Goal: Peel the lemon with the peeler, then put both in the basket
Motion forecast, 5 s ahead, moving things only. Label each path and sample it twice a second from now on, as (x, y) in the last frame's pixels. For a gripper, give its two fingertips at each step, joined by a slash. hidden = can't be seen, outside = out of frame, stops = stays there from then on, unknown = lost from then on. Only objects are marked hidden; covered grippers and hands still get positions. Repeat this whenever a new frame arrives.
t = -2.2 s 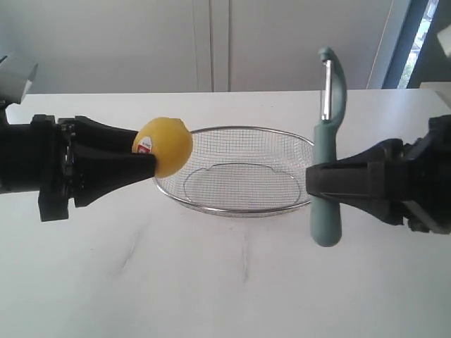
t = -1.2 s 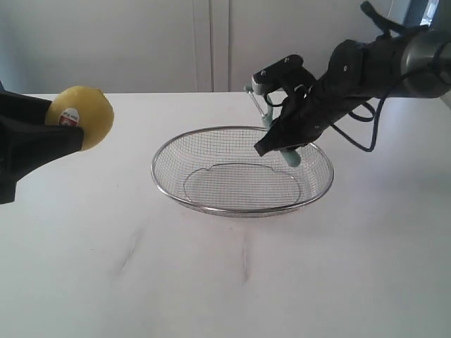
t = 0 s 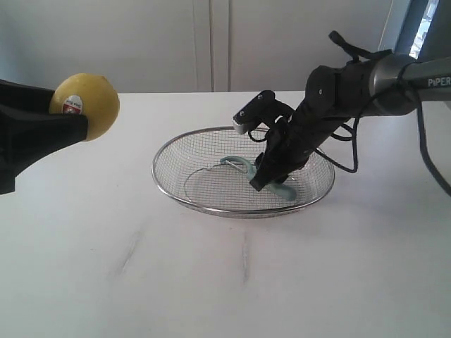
yellow lemon: (85, 107) (85, 107) (85, 107) (77, 95) (70, 82) (67, 68) (82, 46) (101, 37) (123, 73) (183, 98) (193, 132)
robot's left gripper: (58, 101)/(86, 122) (58, 101)/(86, 122) (58, 102)/(86, 123) (58, 103)/(86, 125) (50, 99)/(81, 120) (34, 63)/(69, 74) (52, 31)/(85, 40) (78, 39)/(108, 43) (100, 71)/(130, 83) (164, 93)/(192, 104) (185, 147)/(211, 157)
robot's right gripper: (261, 183)/(277, 166) (271, 159)/(285, 149) (308, 176)/(308, 176) stops

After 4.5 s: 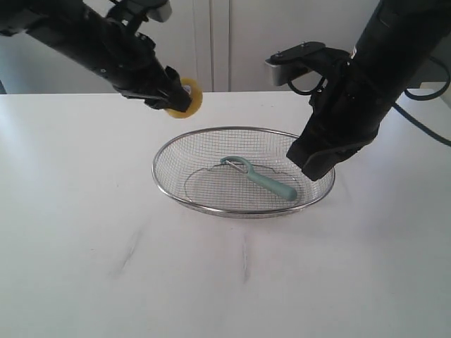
yellow lemon: (183, 98) (193, 132) (204, 165) (204, 169) (215, 177) (224, 182) stops
robot's left gripper: (164, 93)/(192, 104) (185, 147)/(211, 157) (190, 163)/(216, 170) (190, 166)/(216, 173) (184, 163)/(227, 174) (186, 153)/(229, 163) (208, 137)/(210, 138) (208, 137)/(210, 137) (207, 150)/(208, 150) (191, 101)/(193, 102) (167, 60)/(169, 61)

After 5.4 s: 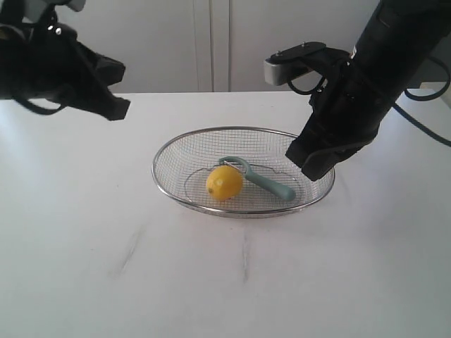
robot's left gripper: (119, 73)/(122, 74) (66, 127)/(69, 128) (46, 152)/(49, 152) outside outside outside outside outside outside outside outside

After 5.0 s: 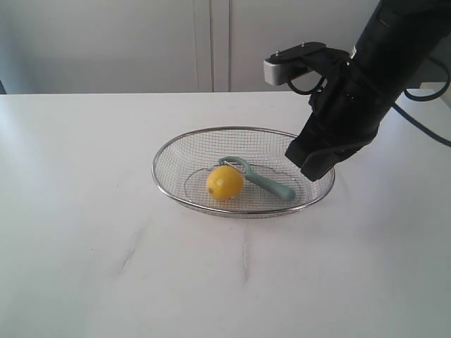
robot's right gripper: (308, 175)/(308, 175) (310, 170)/(310, 170) (430, 46)/(430, 46) outside outside outside outside outside outside outside outside

